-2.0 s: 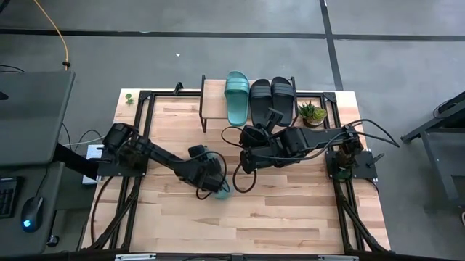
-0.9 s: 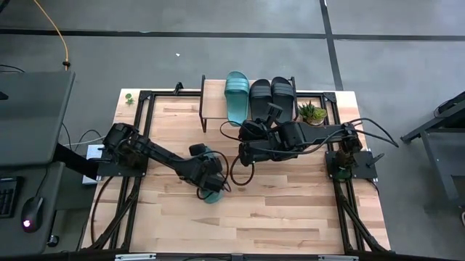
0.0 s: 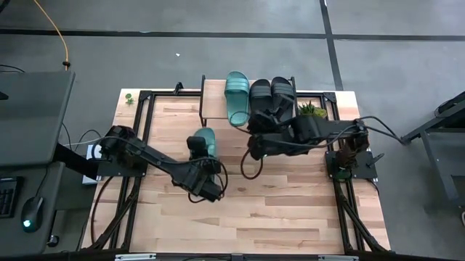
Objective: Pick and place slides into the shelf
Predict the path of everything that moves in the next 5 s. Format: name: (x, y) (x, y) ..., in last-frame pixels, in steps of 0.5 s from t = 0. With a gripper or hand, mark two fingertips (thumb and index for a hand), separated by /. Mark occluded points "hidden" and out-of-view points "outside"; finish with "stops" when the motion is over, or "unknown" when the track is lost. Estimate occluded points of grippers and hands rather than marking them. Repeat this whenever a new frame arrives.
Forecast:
teal slide sandal: (206, 158) (210, 139) (210, 117) (216, 104) (215, 101) (215, 97) (215, 96) stops
human hand: outside outside outside outside outside (174, 254)/(166, 249) (174, 254)/(167, 249) (174, 253)/(168, 248) (172, 251)/(165, 245) (170, 248)/(162, 242) (169, 245)/(161, 240)
robot's left gripper: (207, 147)/(207, 147) (211, 126)/(211, 126) (211, 99)/(211, 99) (219, 86)/(219, 87) (218, 81)/(218, 82) (214, 80)/(215, 80) (213, 78)/(213, 79) (214, 79)/(214, 79) (214, 79)/(214, 79) (210, 78)/(211, 78) (206, 78)/(207, 79)
robot's right gripper: (256, 111)/(256, 111) (260, 108)/(260, 108) (265, 101)/(265, 101) (264, 102)/(264, 102) (264, 103)/(264, 103) (263, 105)/(263, 105) (263, 107)/(263, 107) (263, 108)/(263, 108) (262, 108)/(262, 108) (261, 112)/(261, 112) (261, 112)/(261, 112)

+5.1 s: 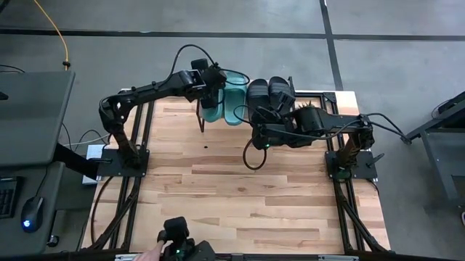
teal slide sandal: (212, 95) (213, 95) (212, 94) (206, 88) (198, 85) (190, 99) (192, 111) (194, 123) (195, 133) stops
human hand: (169, 244)/(161, 240) (169, 242)/(161, 239) (166, 246)/(160, 233) (150, 255)/(143, 240) (147, 257)/(139, 242) outside outside outside outside outside outside
robot's left gripper: (206, 80)/(206, 80) (206, 82)/(207, 82) (206, 77)/(207, 84) (200, 65)/(204, 76) (201, 64)/(205, 75) (192, 69)/(198, 79) (184, 100)/(188, 107) (181, 129)/(183, 136) (184, 133)/(187, 140) (186, 131)/(190, 137) (187, 131)/(191, 138)
robot's right gripper: (260, 112)/(260, 112) (260, 112)/(260, 112) (260, 112)/(260, 112) (260, 112)/(260, 112) (253, 112)/(253, 112) (246, 115)/(246, 115) (244, 122)/(244, 122) (238, 138)/(238, 138) (235, 140)/(235, 140) stops

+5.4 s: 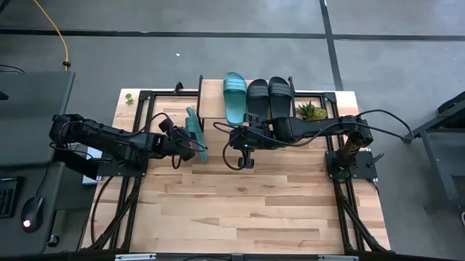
teal slide sandal: (195, 133) (194, 133) (193, 133) (193, 132) (192, 130) (190, 125) (191, 110) (195, 94) (207, 89) stops
robot's left gripper: (186, 130)/(190, 136) (186, 124)/(191, 129) (187, 125)/(190, 129) (188, 127)/(189, 127) (188, 124)/(188, 124) (184, 118)/(184, 118) (184, 106)/(184, 106) (189, 85)/(189, 85) (204, 79)/(204, 79) (202, 76)/(202, 76) (200, 75)/(200, 75)
robot's right gripper: (235, 142)/(235, 142) (235, 143)/(235, 143) (234, 143)/(234, 143) (234, 143)/(234, 143) (234, 143)/(234, 143) (233, 143)/(233, 143) (233, 143)/(233, 143) (233, 143)/(233, 143) (240, 145)/(240, 145) (258, 147)/(258, 147) (263, 149)/(263, 149)

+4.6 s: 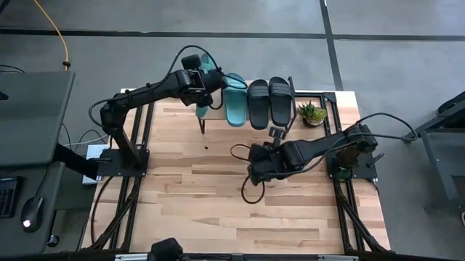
robot's left gripper: (200, 75)/(200, 75) (200, 75)/(200, 75) (204, 78)/(204, 78) (205, 80)/(205, 80) (205, 79)/(206, 84) (206, 74)/(208, 84) (207, 65)/(212, 73) (198, 73)/(198, 73) (193, 78)/(193, 78) stops
robot's right gripper: (260, 148)/(260, 148) (263, 149)/(263, 149) (262, 148)/(262, 148) (262, 148)/(262, 148) (262, 148)/(262, 148) (262, 148)/(262, 148) (254, 141)/(254, 141) (231, 122)/(231, 122) (221, 103)/(221, 103) (214, 91)/(214, 91) (211, 94)/(211, 94)

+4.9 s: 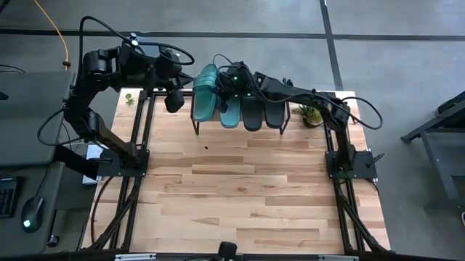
robot's left gripper: (193, 80)/(193, 80) (193, 80)/(193, 81) (192, 81)/(192, 82) (192, 82)/(192, 82) (191, 82)/(191, 82) (186, 80)/(186, 80) (173, 88)/(173, 89) (172, 93)/(172, 93) (176, 98)/(177, 98) (179, 116)/(179, 116) (183, 132)/(183, 132)
robot's right gripper: (210, 91)/(210, 91) (215, 94)/(215, 94) (209, 90)/(209, 90) (208, 104)/(208, 104) (208, 98)/(208, 98) (203, 95)/(203, 95) (200, 106)/(200, 106) (202, 110)/(202, 110) (208, 122)/(208, 122) (209, 138)/(209, 138) (227, 145)/(227, 145)

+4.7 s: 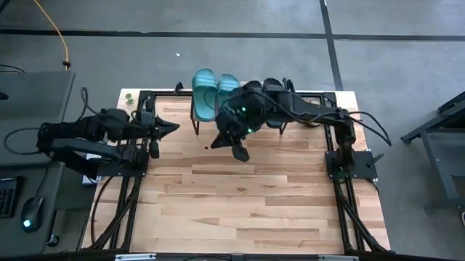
robot's left gripper: (181, 126)/(181, 126) (183, 133)/(183, 133) (173, 128)/(173, 128) (167, 136)/(167, 136) (172, 139)/(172, 139) (174, 139)/(174, 140) (179, 134)/(179, 134) (177, 129)/(177, 130) stops
robot's right gripper: (211, 146)/(211, 146) (244, 146)/(244, 146) (283, 154)/(283, 154) (294, 151)/(294, 151) (292, 147)/(292, 147) (292, 147)/(292, 147) (292, 146)/(292, 146) (294, 149)/(294, 149) (308, 148)/(308, 148) (303, 146)/(303, 146) (301, 146)/(301, 146)

